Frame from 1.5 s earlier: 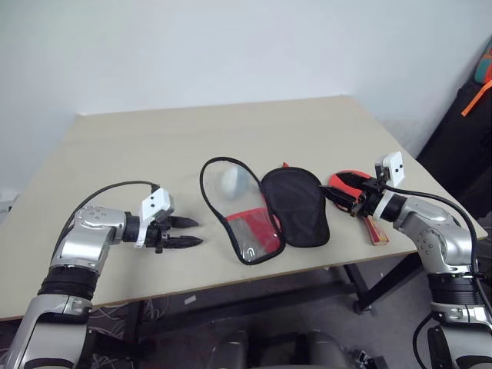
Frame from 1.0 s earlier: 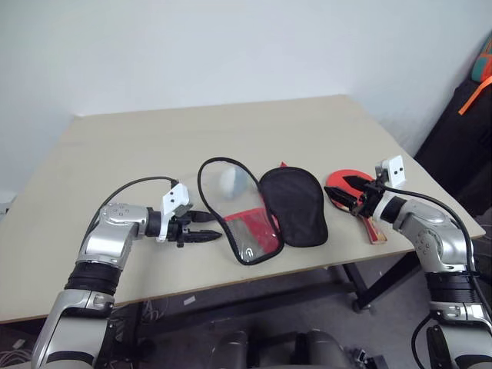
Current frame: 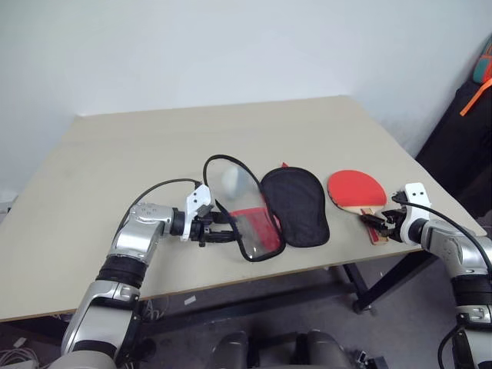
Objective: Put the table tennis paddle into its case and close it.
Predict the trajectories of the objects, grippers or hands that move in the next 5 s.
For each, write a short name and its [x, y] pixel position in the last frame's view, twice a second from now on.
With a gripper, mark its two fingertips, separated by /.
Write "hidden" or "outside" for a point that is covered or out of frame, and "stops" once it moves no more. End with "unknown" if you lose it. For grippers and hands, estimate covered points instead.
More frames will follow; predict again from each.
red table tennis paddle: [359, 199] [335, 189] [311, 179] [290, 171] [284, 193] [288, 196] [286, 197] stops
red and black paddle case: [266, 208] [265, 208] [263, 208] [262, 208] [261, 207] [260, 207] [259, 206] [261, 206] [273, 206] [284, 206] [286, 208]
left gripper: [241, 236]/[235, 218] [242, 235]/[237, 218] [243, 233]/[238, 217] [244, 232]/[239, 217] [244, 231]/[240, 215] [245, 230]/[240, 214] [246, 229]/[241, 213] [251, 230]/[247, 214] [270, 233]/[267, 216] [288, 235]/[287, 217] [278, 223]/[273, 211]
right gripper: [359, 218]/[381, 213] [337, 208]/[353, 204] [314, 198]/[325, 194] [293, 191]/[301, 188] [289, 213]/[297, 210] [294, 217]/[302, 214] [291, 218]/[299, 214] [294, 213]/[306, 207] [321, 181]/[332, 178] [348, 149]/[358, 149] [357, 144]/[366, 144]

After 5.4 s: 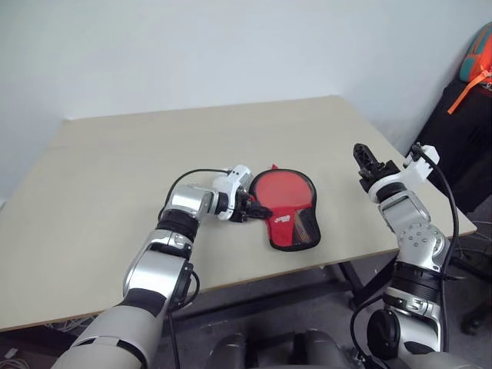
red table tennis paddle: [286, 200] [286, 200] [287, 200] [290, 199] [291, 199] [295, 205] [311, 227] [310, 229] [311, 230] [308, 230] [306, 230]
red and black paddle case: [286, 208] [286, 208] [287, 208] [291, 207] [291, 207] [297, 212] [313, 234] [311, 237] [311, 239] [309, 238] [307, 239]
blue and white plush zipper charm: [228, 182] [228, 182] [228, 183] [231, 184] [231, 184] [232, 186] [250, 201] [248, 204] [247, 205] [244, 206] [242, 209]
left gripper: [273, 214]/[268, 210] [271, 219]/[267, 218] [282, 212]/[275, 217] [296, 214]/[285, 226] [291, 221]/[286, 225] [294, 234]/[290, 237] [311, 263]/[305, 267] [309, 262]/[304, 265] [297, 257]/[291, 246] [299, 250]/[291, 226] [256, 208]/[245, 187]
right gripper: [355, 145]/[364, 145] [351, 153]/[359, 152] [348, 153]/[357, 152] [350, 154]/[357, 154] [350, 156]/[357, 155] [348, 157]/[357, 156] [343, 161]/[351, 159] [340, 163]/[347, 162] [341, 153]/[351, 153] [325, 164]/[345, 164] [285, 200]/[306, 194]

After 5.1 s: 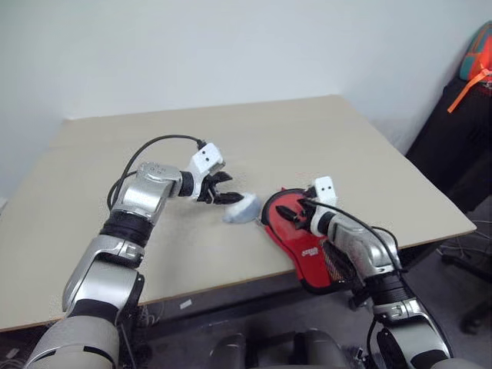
blue and white plush zipper charm: [242, 209] [244, 215] [247, 215] [246, 203] [261, 179] [288, 168] [303, 167] [307, 183] [310, 191] [310, 191] [314, 193]
left gripper: [244, 198]/[233, 178] [247, 215]/[234, 196] [252, 216]/[242, 202] [249, 199]/[244, 194] [264, 175]/[259, 171] [291, 164]/[287, 160] [306, 167]/[302, 162] [311, 180]/[304, 175] [300, 166]/[282, 157] [278, 169]/[258, 158] [290, 215]/[275, 198]
right gripper: [276, 207]/[298, 200] [276, 212]/[297, 201] [278, 211]/[297, 201] [280, 212]/[295, 201] [280, 213]/[295, 201] [280, 213]/[295, 201] [281, 214]/[297, 202] [278, 216]/[294, 204] [275, 217]/[291, 203] [286, 200]/[305, 188] [315, 166]/[337, 162]

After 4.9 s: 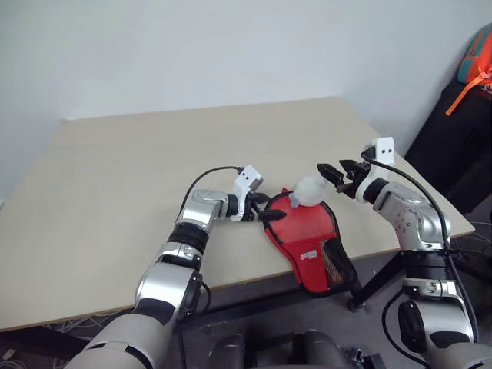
red table tennis paddle: [307, 233] [328, 245] [332, 248] [332, 248] [332, 248] [332, 248] [332, 248] [333, 248] [335, 249] stops
red and black paddle case: [308, 241] [329, 254] [334, 256] [334, 256] [334, 256] [334, 256] [334, 256] [335, 257] [337, 258] stops
blue and white plush zipper charm: [310, 191] [333, 204] [339, 208] [337, 207] [337, 207] [337, 208] [337, 210] [353, 202] [388, 215] [420, 259] [441, 327]
left gripper: [287, 214]/[271, 198] [305, 221]/[291, 198] [305, 208]/[294, 185] [322, 237]/[313, 210] [327, 246]/[318, 219] [328, 246]/[318, 220] [328, 245]/[318, 220] [329, 244]/[318, 220] [332, 245]/[319, 220] stops
right gripper: [317, 165]/[340, 161] [306, 173]/[328, 169] [313, 177]/[335, 174] [322, 173]/[345, 171] [335, 179]/[358, 177] [335, 194]/[356, 191] [326, 210]/[339, 205] [347, 206]/[353, 202] [385, 219]/[389, 214] [417, 264]/[422, 259] [437, 332]/[443, 327]

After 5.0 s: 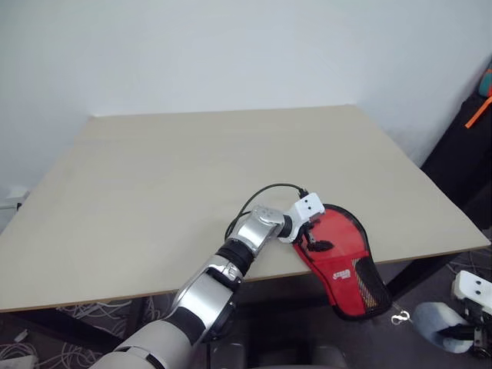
red table tennis paddle: [338, 251] [335, 257] [336, 262] [337, 263] [334, 261] [332, 259] [327, 250] [315, 229] [304, 208] [292, 202] [279, 225]
red and black paddle case: [341, 260] [336, 266] [338, 270] [338, 271] [336, 269] [334, 267] [328, 257] [317, 236] [305, 215] [293, 209] [280, 232]
blue and white plush zipper charm: [441, 327] [421, 354] [412, 344] [404, 347] [399, 347] [393, 347] [353, 331] [346, 317] [338, 302] [331, 295] [320, 295]
left gripper: [334, 246]/[321, 221] [330, 245]/[317, 222] [331, 245]/[318, 222] [328, 243]/[314, 220] [317, 238]/[304, 217] [307, 233]/[295, 214] [297, 228]/[284, 210] [291, 224]/[278, 207] [285, 220]/[272, 204] [281, 219]/[269, 204] [281, 222]/[268, 206]
right gripper: [437, 332]/[443, 327] [423, 365]/[429, 357] [409, 356]/[416, 340] [390, 326]/[401, 289] [368, 284]/[377, 262] [346, 242]/[353, 235] [333, 215]/[338, 216] [325, 193]/[330, 195] [317, 170]/[322, 175] [305, 167]/[309, 172] [285, 192]/[289, 197]

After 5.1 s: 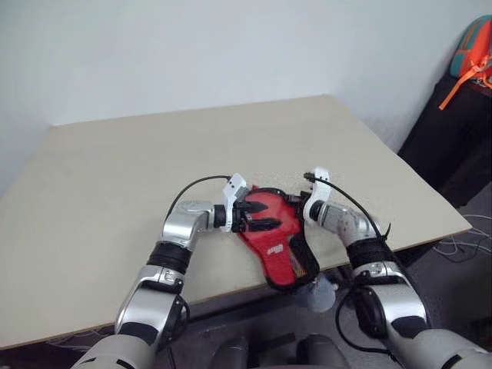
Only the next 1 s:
blue and white plush zipper charm: [317, 294] [304, 299] [308, 289]
left gripper: [281, 223]/[268, 207] [273, 221]/[260, 204] [262, 218]/[249, 200]
right gripper: [281, 197]/[285, 202] [296, 196]/[306, 197] [313, 196]/[331, 191]

